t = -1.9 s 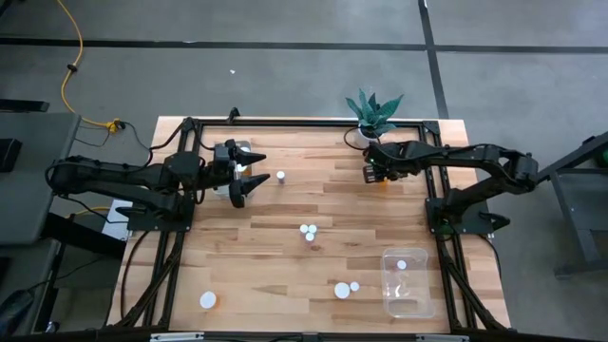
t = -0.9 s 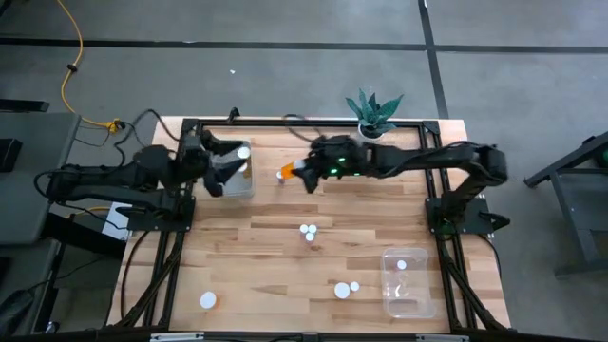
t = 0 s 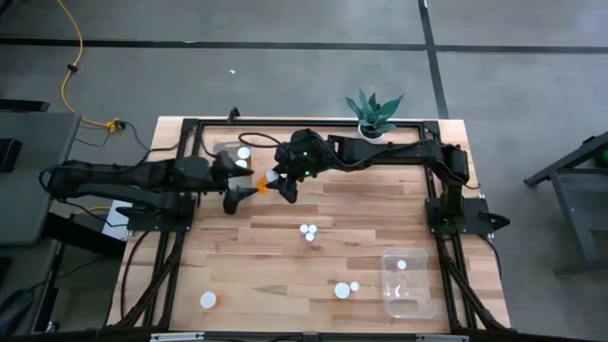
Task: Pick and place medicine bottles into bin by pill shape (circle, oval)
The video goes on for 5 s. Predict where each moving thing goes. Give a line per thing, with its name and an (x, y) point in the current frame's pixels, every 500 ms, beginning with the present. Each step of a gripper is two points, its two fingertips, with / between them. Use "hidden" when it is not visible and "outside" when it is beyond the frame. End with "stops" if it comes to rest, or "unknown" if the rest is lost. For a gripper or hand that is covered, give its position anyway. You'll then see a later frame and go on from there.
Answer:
orange pill bottle with white cap: (267, 181) (267, 184) (266, 185) (257, 179) (243, 168) (229, 158) (230, 171) (232, 181) stops
robot's left gripper: (254, 173)/(258, 189) (267, 179)/(270, 196) (269, 185)/(270, 197) (269, 186)/(270, 196) (265, 183)/(266, 193) (226, 161)/(234, 167) (224, 177)/(232, 180) (222, 177)/(235, 183) (244, 141)/(249, 155) (268, 165)/(268, 182) (268, 164)/(269, 183)
robot's right gripper: (268, 185)/(270, 175) (269, 189)/(272, 180) (268, 191)/(269, 181) (268, 191)/(269, 181) (275, 175)/(278, 159) (296, 161)/(301, 144) (297, 161)/(302, 144) (297, 161)/(302, 145) (323, 172)/(327, 155) (329, 197)/(331, 178) (346, 193)/(348, 179)

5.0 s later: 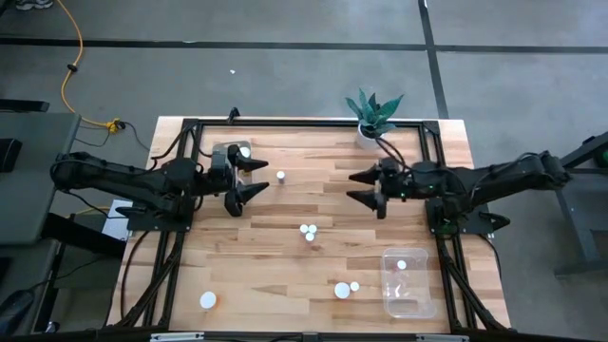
small red bottle with white cap: (354, 287) (354, 287) (354, 287) (354, 287) (354, 287) (354, 287) (354, 287) (354, 287) (354, 287) (354, 287) (367, 286)
robot's right gripper: (346, 193)/(348, 179) (346, 197)/(347, 179) (346, 198)/(347, 180) (349, 220)/(348, 202) (363, 281)/(356, 262) (360, 296)/(353, 277) (356, 297)/(350, 277) (356, 294)/(351, 279) (357, 293)/(353, 282) (355, 293)/(352, 284) (359, 289)/(356, 280)

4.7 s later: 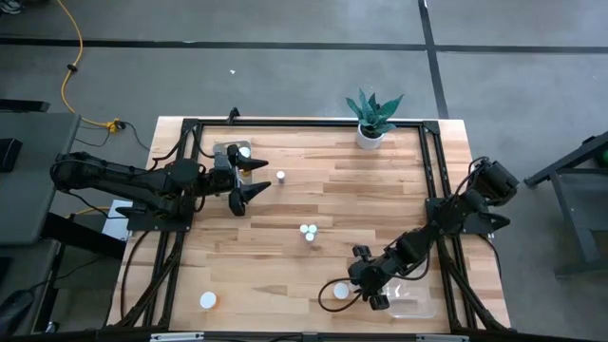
small red bottle with white cap: (354, 287) (376, 286) (397, 284) (401, 276) (397, 274) (398, 275) (397, 273) stops
robot's right gripper: (354, 293)/(352, 284) (364, 281)/(361, 272) (396, 288)/(394, 279) (400, 282)/(399, 273) (397, 279)/(397, 270) (398, 280)/(398, 272) (395, 277)/(395, 267) (400, 277)/(399, 265) (373, 247)/(374, 234) (334, 201)/(336, 188) (332, 195)/(333, 182)

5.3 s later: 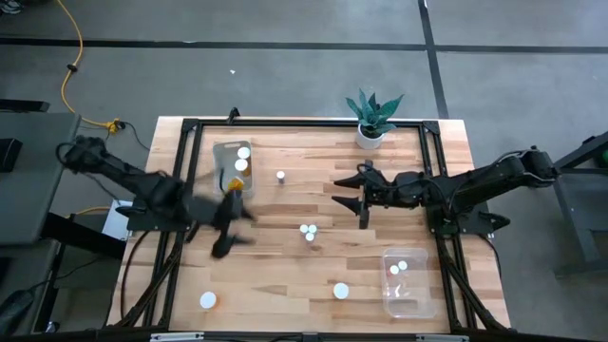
orange pill bottle with white cap: (209, 300) (209, 300) hidden hidden hidden hidden (226, 164) (228, 166) (226, 167) hidden hidden
robot's left gripper: (257, 224)/(253, 244) (221, 292)/(214, 314) (214, 289)/(210, 310) (210, 290)/(206, 310) (217, 286)/(214, 300) (226, 182)/(232, 194) (223, 166)/(230, 174) (223, 164)/(231, 174) (227, 152)/(237, 166) (257, 143)/(263, 158) (267, 157)/(275, 173)

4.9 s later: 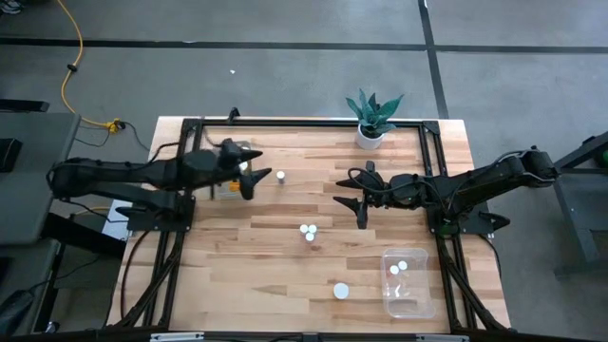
small dark bottle with white cap: (280, 177) (280, 177) (280, 177) (275, 172) (271, 166) (237, 166) (232, 172) (231, 171) hidden hidden hidden
robot's left gripper: (263, 154)/(271, 169) (280, 165)/(286, 182) (279, 171)/(285, 184) (281, 174)/(283, 179) (280, 169)/(282, 174) (238, 161)/(241, 166) (229, 171)/(233, 175) (228, 168)/(233, 172) (227, 166)/(237, 174) (257, 147)/(261, 160) (265, 172)/(268, 186)

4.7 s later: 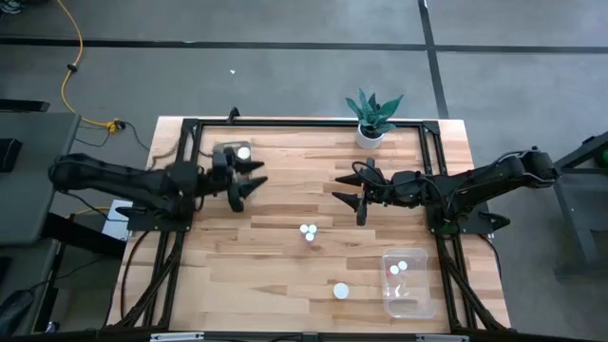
small teal bottle with white cap: (313, 230) (313, 230) (313, 230) (313, 230) (313, 230) (313, 230) (313, 230) (324, 228) (342, 218) (343, 204) (357, 217)
robot's right gripper: (332, 192)/(335, 180) (332, 192)/(335, 180) (326, 227)/(325, 214) (316, 236)/(313, 224) (316, 235)/(312, 223) (314, 236)/(310, 224) (313, 234)/(310, 226) (320, 230)/(318, 224) (356, 229)/(355, 223) (346, 199)/(347, 192) (348, 209)/(348, 202)

